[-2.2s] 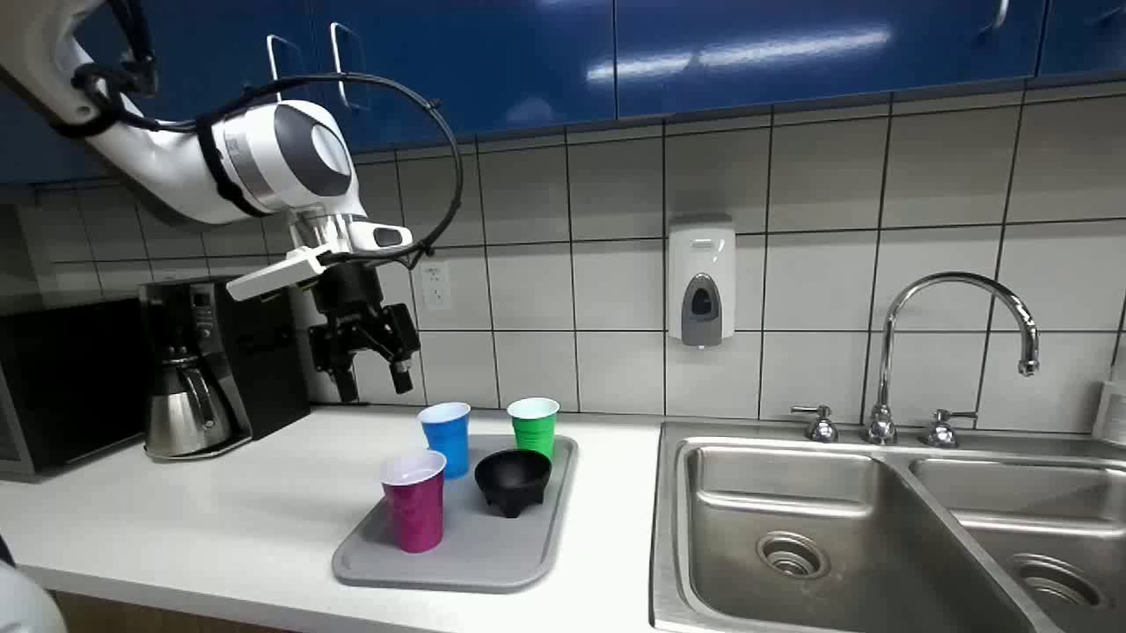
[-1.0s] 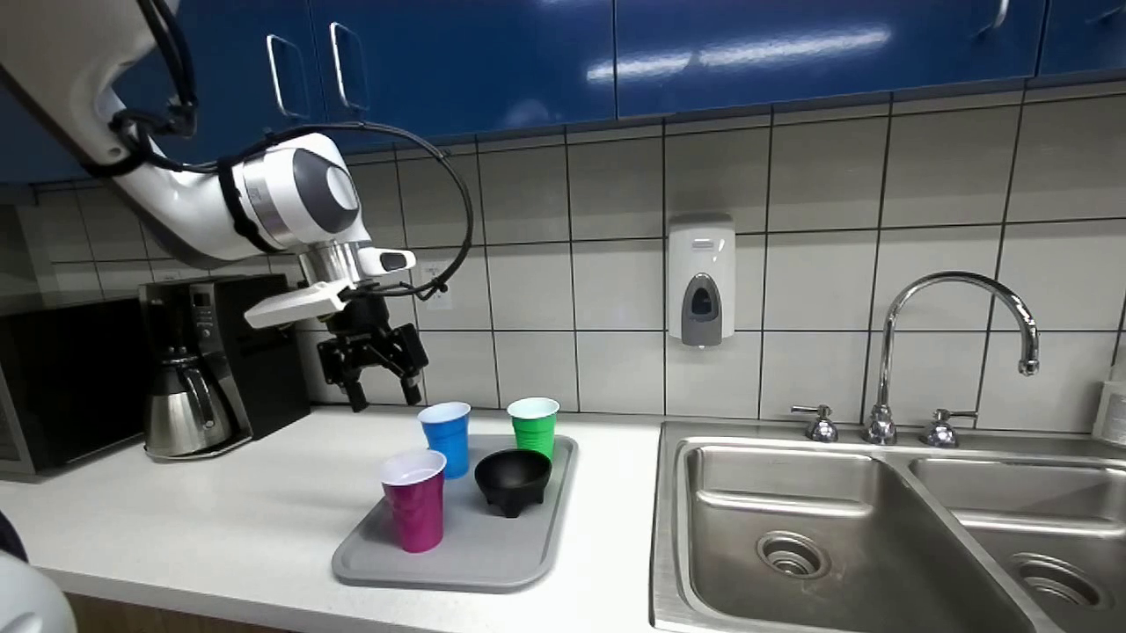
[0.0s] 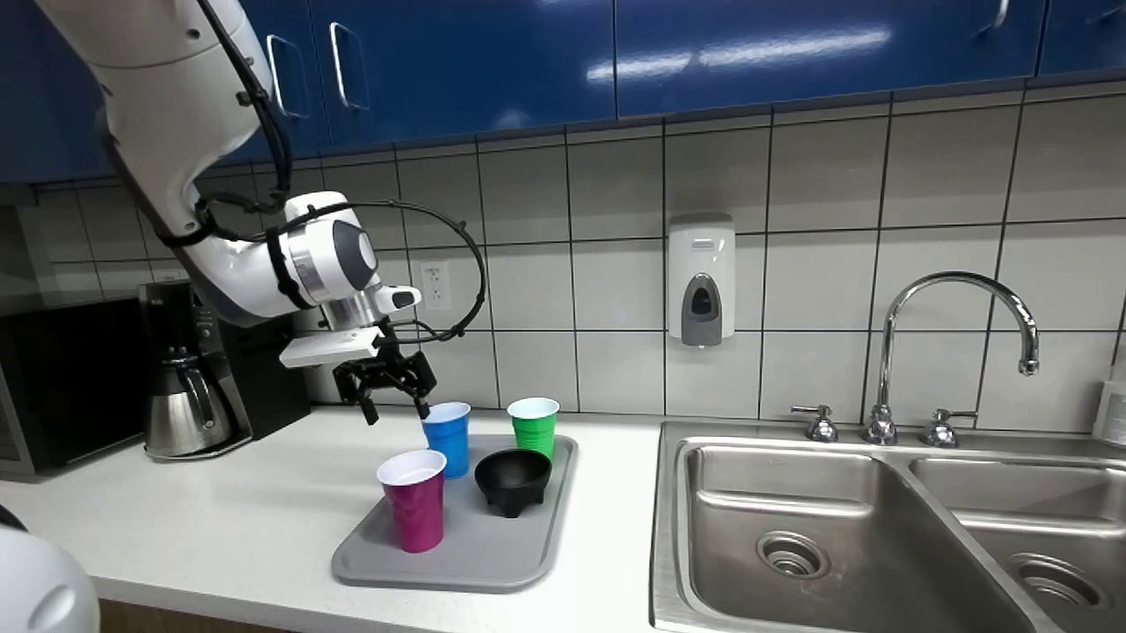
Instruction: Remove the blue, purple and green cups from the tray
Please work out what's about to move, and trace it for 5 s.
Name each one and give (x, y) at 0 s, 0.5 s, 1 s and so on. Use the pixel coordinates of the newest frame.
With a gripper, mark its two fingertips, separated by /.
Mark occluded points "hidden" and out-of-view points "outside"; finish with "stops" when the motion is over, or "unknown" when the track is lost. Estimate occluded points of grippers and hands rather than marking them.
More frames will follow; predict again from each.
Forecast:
blue plastic cup: (445, 440) (445, 440) (445, 440) (445, 440) (446, 440) (444, 436) (435, 424) (419, 412) (396, 411) (366, 420) (349, 436)
gripper: (425, 415)/(376, 422) (437, 408)/(390, 414) (443, 413)/(399, 419) (452, 422)/(409, 428) (448, 427)/(424, 431) (434, 426)/(433, 426) (422, 414)/(421, 414) (407, 399)/(407, 399) (382, 400)/(382, 400) (349, 407)/(348, 407) (333, 426)/(332, 426)

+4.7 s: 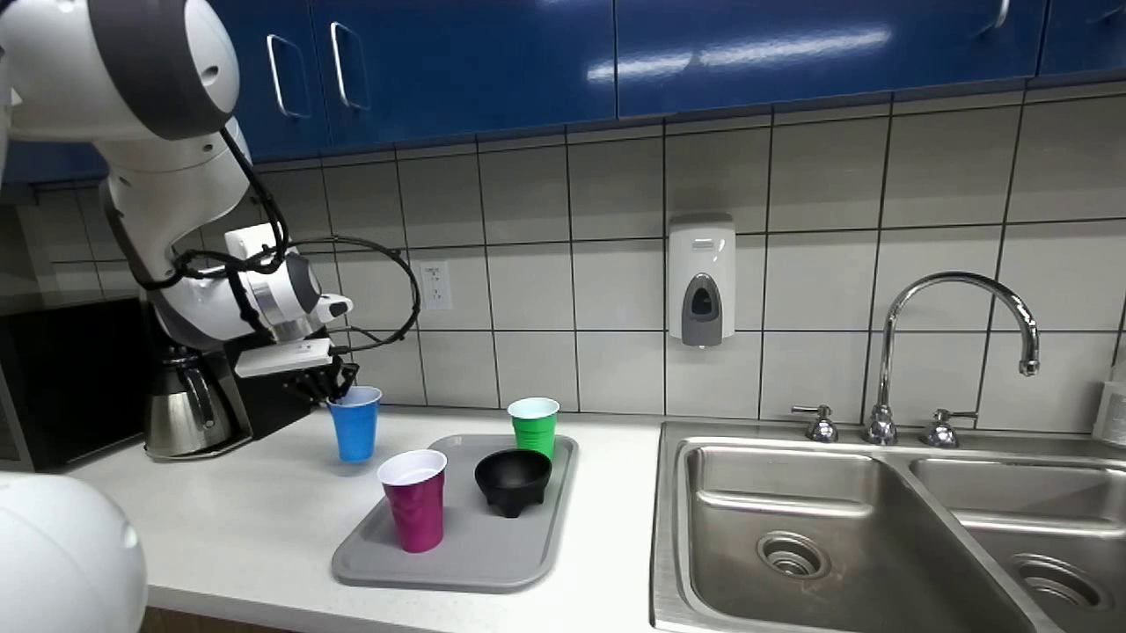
blue plastic cup: (355, 424) (346, 442) stops
gripper: (341, 412)/(340, 412) (332, 431)/(331, 432) (336, 437)/(324, 440) (347, 429)/(307, 439) (349, 405)/(300, 418) (354, 381)/(305, 392) (375, 370)/(326, 382) (390, 374)/(341, 385) (399, 386)/(349, 397) (404, 406)/(354, 418) (410, 427)/(358, 438)

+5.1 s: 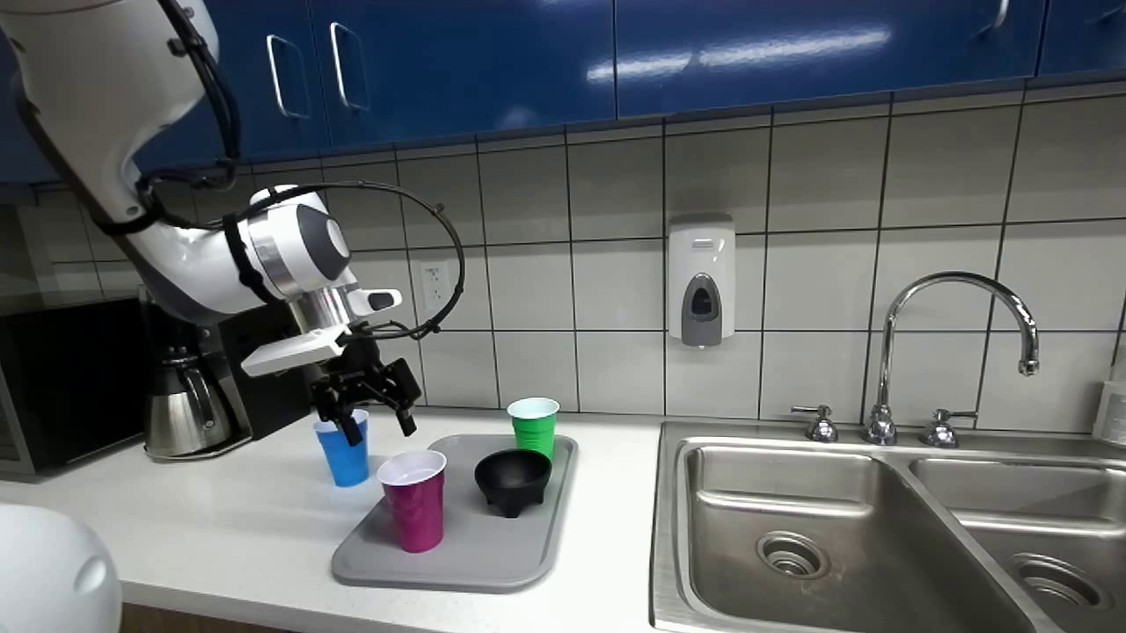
purple plastic cup: (413, 499) (413, 499) (413, 499) (413, 499) (413, 499) (410, 501) (401, 493) (387, 468) (367, 449) (338, 453) (318, 472)
gripper: (411, 432)/(359, 443) (409, 443)/(357, 454) (408, 459)/(357, 467) (409, 471)/(359, 476) (404, 486)/(365, 489) (391, 491)/(381, 491) (387, 487)/(385, 487) (376, 454)/(375, 454) (348, 440)/(346, 440) (318, 445)/(316, 445) (296, 462)/(294, 462)

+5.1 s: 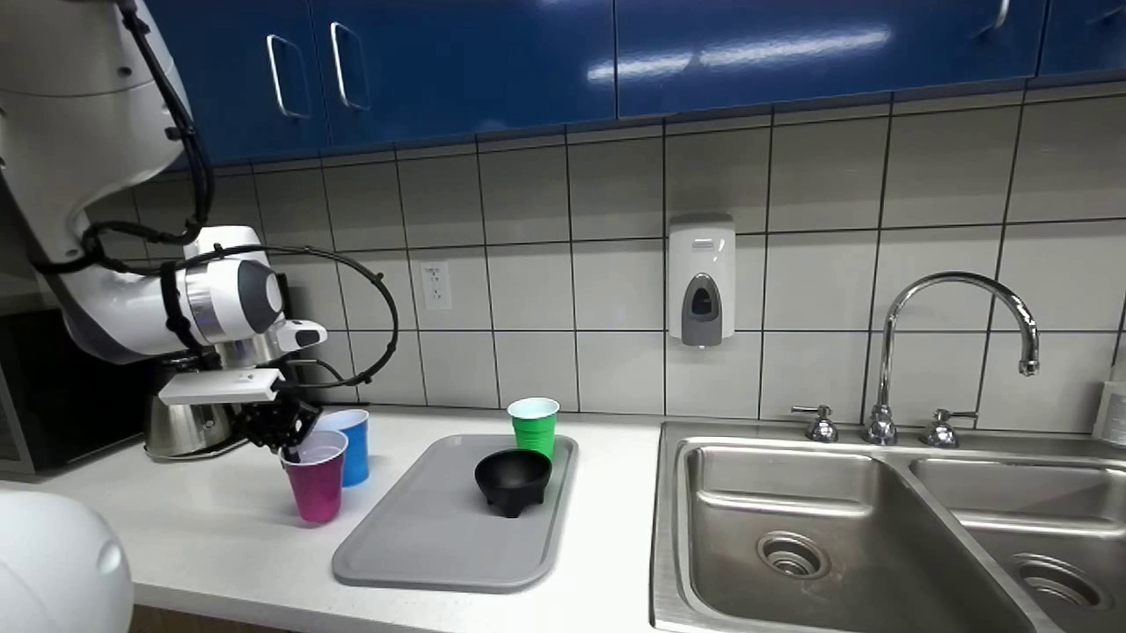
gripper: (294, 464)/(292, 464) (292, 473)/(275, 475) (301, 468)/(251, 473) (305, 452)/(246, 457) (312, 431)/(255, 435) (343, 410)/(289, 416) (382, 401)/(331, 410) (413, 395)/(365, 404) (446, 396)/(401, 405) (473, 393)/(431, 402) (497, 390)/(457, 399)

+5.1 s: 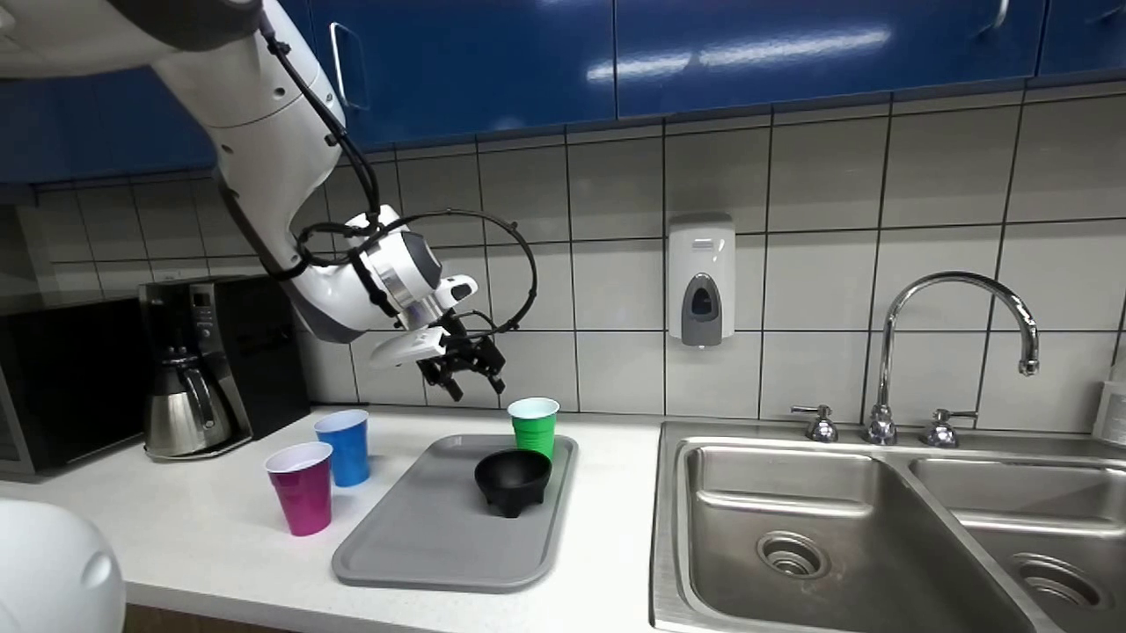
green plastic cup: (533, 431) (533, 431) (533, 431) (533, 431) (533, 431) (533, 431) (534, 432) (529, 426) (523, 411) (526, 401) (545, 399)
gripper: (500, 390)/(460, 399) (516, 391)/(478, 398) (526, 399)/(489, 401) (529, 408)/(494, 406) (538, 410)/(503, 405) (532, 417)/(509, 413) (522, 426)/(519, 425) (519, 419)/(518, 419) (513, 403)/(511, 402) (514, 390)/(513, 390) (533, 389)/(532, 389)

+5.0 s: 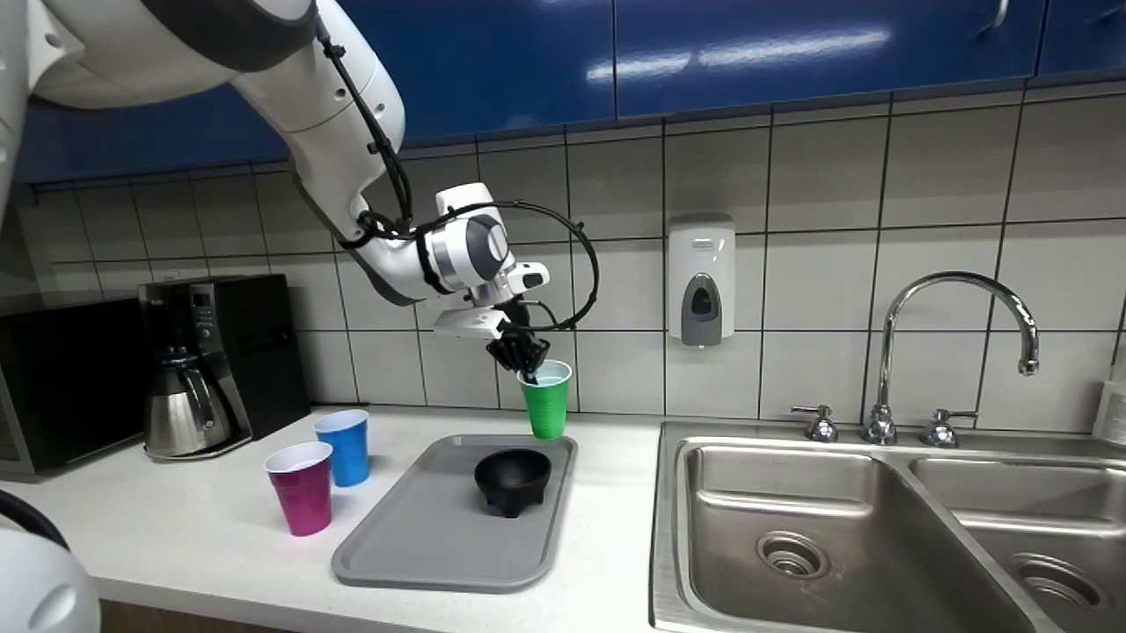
green plastic cup: (545, 399) (570, 404) (585, 417) (593, 434) (602, 451) (603, 465) (608, 478) stops
gripper: (533, 389)/(532, 389) (557, 393)/(555, 392) (581, 407)/(580, 407) (591, 423)/(590, 423) (589, 439)/(587, 439) (588, 450)/(587, 450) (591, 461)/(583, 461) (605, 459)/(569, 456) (612, 438)/(563, 437) (605, 414)/(556, 415) (575, 385)/(525, 387)

